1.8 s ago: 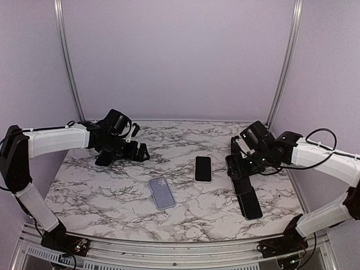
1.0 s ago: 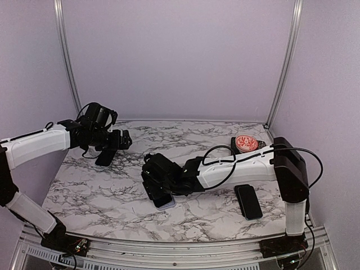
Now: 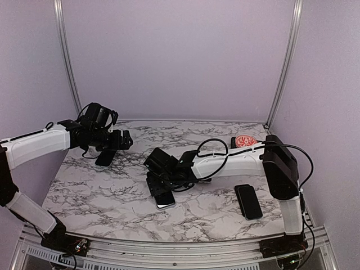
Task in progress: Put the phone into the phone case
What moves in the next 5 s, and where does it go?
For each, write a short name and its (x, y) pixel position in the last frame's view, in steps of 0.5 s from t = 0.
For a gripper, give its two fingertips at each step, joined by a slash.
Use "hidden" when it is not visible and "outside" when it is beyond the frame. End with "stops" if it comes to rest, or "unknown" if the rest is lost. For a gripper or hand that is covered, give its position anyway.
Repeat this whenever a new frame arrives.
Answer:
black phone with silver edge: (162, 193) (162, 194) (162, 194) (162, 194) (163, 195) (162, 195) (162, 192) (163, 182) (160, 170) (161, 163) (160, 156)
lavender phone case: (161, 194) (162, 195) (162, 195) (162, 195) (163, 195) (162, 195) (162, 192) (163, 183) (160, 171) (161, 163) (160, 156)
robot's left gripper: (111, 144)/(132, 142) (111, 144)/(131, 142) (111, 144)/(131, 142) (112, 145)/(132, 143) (112, 145)/(132, 143) (112, 145)/(132, 143) (117, 149)/(136, 146) (130, 171)/(144, 161) (146, 166)/(156, 154) (155, 154)/(156, 152) (155, 142)/(157, 142)
robot's right gripper: (151, 188)/(167, 184) (152, 191)/(168, 186) (151, 193)/(168, 188) (153, 202)/(174, 194) (156, 202)/(173, 195) (156, 202)/(172, 195) (158, 199)/(174, 192) (158, 192)/(174, 186) (153, 176)/(169, 171) (151, 168)/(167, 163) (160, 167)/(179, 154)

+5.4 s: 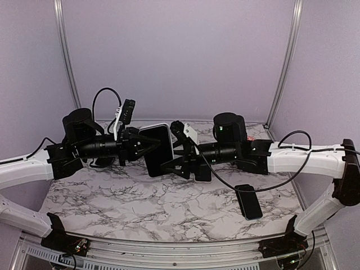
black phone with silver edge: (157, 150) (156, 154) (164, 146) (163, 141) (163, 147) (163, 149) (165, 146) (167, 142) (166, 144) (162, 155) (161, 156)
lavender phone case: (157, 150) (156, 153) (164, 145) (163, 141) (163, 147) (163, 148) (165, 145) (167, 141) (166, 143) (162, 154) (161, 155)
robot's left gripper: (159, 139)/(160, 143) (160, 137)/(162, 147) (153, 130)/(152, 145) (158, 134)/(158, 137) (157, 140)/(157, 144) (156, 139)/(157, 154) (156, 145)/(158, 160) (160, 148)/(162, 164) (164, 154)/(164, 157) (152, 161)/(153, 165) (152, 163)/(152, 166)
robot's right gripper: (162, 166)/(166, 151) (159, 167)/(159, 166) (164, 161)/(163, 159) (164, 161)/(162, 149) (168, 142)/(167, 139) (170, 142)/(169, 140) (173, 139)/(172, 136) (175, 138)/(174, 135) (174, 143)/(172, 123) (170, 154)/(164, 116) (161, 154)/(161, 152)

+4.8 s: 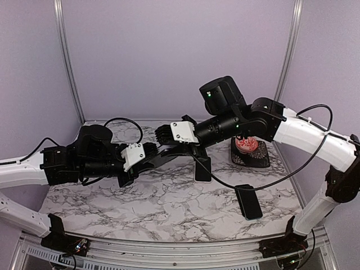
black phone with silver edge: (162, 157) (160, 153) (158, 148) (158, 147) (156, 138) (180, 148) (175, 162) (177, 164) stops
lavender phone case: (162, 156) (160, 153) (158, 147) (158, 146) (156, 137) (180, 148) (175, 162) (177, 165) stops
robot's left gripper: (152, 163)/(152, 167) (152, 163)/(153, 166) (157, 159)/(157, 162) (157, 158)/(158, 162) (157, 148)/(160, 157) (121, 132)/(144, 134) (116, 134)/(138, 134) (114, 134)/(137, 134) (111, 136)/(134, 137) (108, 148)/(125, 151) (107, 156)/(116, 159)
robot's right gripper: (162, 156)/(160, 150) (167, 163)/(162, 129) (174, 151)/(172, 124) (167, 144)/(166, 131) (160, 143)/(160, 142) (183, 150)/(184, 150) (177, 165)/(178, 165) (183, 159)/(188, 161) (212, 139)/(233, 133) (239, 161)/(258, 149) (238, 163)/(256, 151)

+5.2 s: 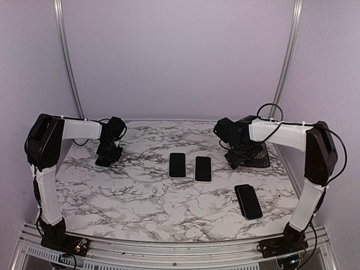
black phone case: (106, 156) (104, 152) (128, 130) (139, 113) (163, 118) (175, 128) (173, 148) (169, 183) (167, 201) (168, 204) (168, 204)
robot's left gripper: (108, 158)/(113, 160) (109, 152)/(109, 153) (135, 139)/(135, 139) (147, 125)/(148, 125) (141, 117)/(159, 136) (161, 130)/(166, 140) (168, 138)/(168, 139) (160, 179)/(161, 179) (158, 204)/(163, 199) (136, 167)/(155, 159) (125, 147)/(147, 150)
robot's right gripper: (238, 163)/(256, 151) (235, 159)/(254, 147) (181, 112)/(199, 112) (143, 114)/(153, 114) (171, 117)/(171, 116) (180, 132)/(180, 130) (181, 138)/(181, 135) (192, 154)/(204, 143) (203, 157)/(221, 151) (230, 184)/(252, 180) (239, 197)/(257, 196)

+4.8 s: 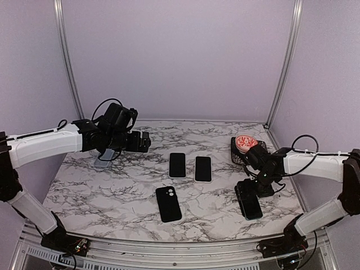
black phone with teal edge: (249, 202) (250, 202) (250, 202) (232, 180) (185, 184) (162, 193) (167, 201) (169, 203) stops
robot's left gripper: (128, 142)/(150, 143) (122, 144)/(144, 147) (121, 144)/(143, 147) (128, 162)/(148, 161) (126, 161)/(145, 156) (117, 154)/(136, 149) (117, 157)/(135, 151) (113, 152)/(132, 146) stops
robot's right gripper: (239, 198)/(259, 195) (239, 199)/(257, 197) (240, 199)/(255, 197) (238, 175)/(254, 174) (163, 181)/(181, 176) (150, 187)/(167, 183) (156, 193)/(174, 190) (157, 197)/(175, 193) (158, 196)/(176, 193) (157, 198)/(175, 195) (158, 200)/(175, 197)

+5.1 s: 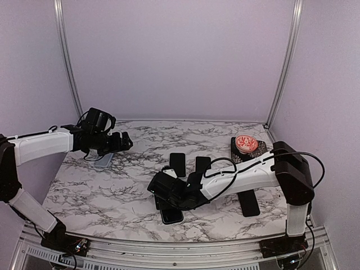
black phone case: (169, 206) (170, 207) (171, 208) (171, 208) (171, 208) (174, 205) (170, 189) (159, 167) (150, 155) (142, 144) (139, 140)
black phone with teal edge: (169, 205) (170, 206) (171, 206) (171, 206) (171, 206) (174, 204) (170, 188) (159, 167) (150, 155) (142, 144) (139, 141)
robot's left gripper: (113, 149)/(132, 144) (113, 148)/(132, 143) (113, 148)/(132, 143) (113, 147)/(132, 143) (113, 147)/(132, 142) (118, 148)/(137, 144) (136, 174)/(149, 167) (144, 156)/(152, 153) (151, 152)/(152, 152) (146, 146)/(146, 147) (141, 141)/(141, 144)
robot's right gripper: (158, 200)/(175, 197) (155, 204)/(179, 200) (162, 213)/(186, 207) (162, 218)/(184, 212) (163, 217)/(182, 212) (167, 215)/(186, 210) (165, 200)/(184, 197) (144, 174)/(165, 169) (141, 168)/(162, 163) (150, 176)/(170, 159) (142, 173)/(144, 167)

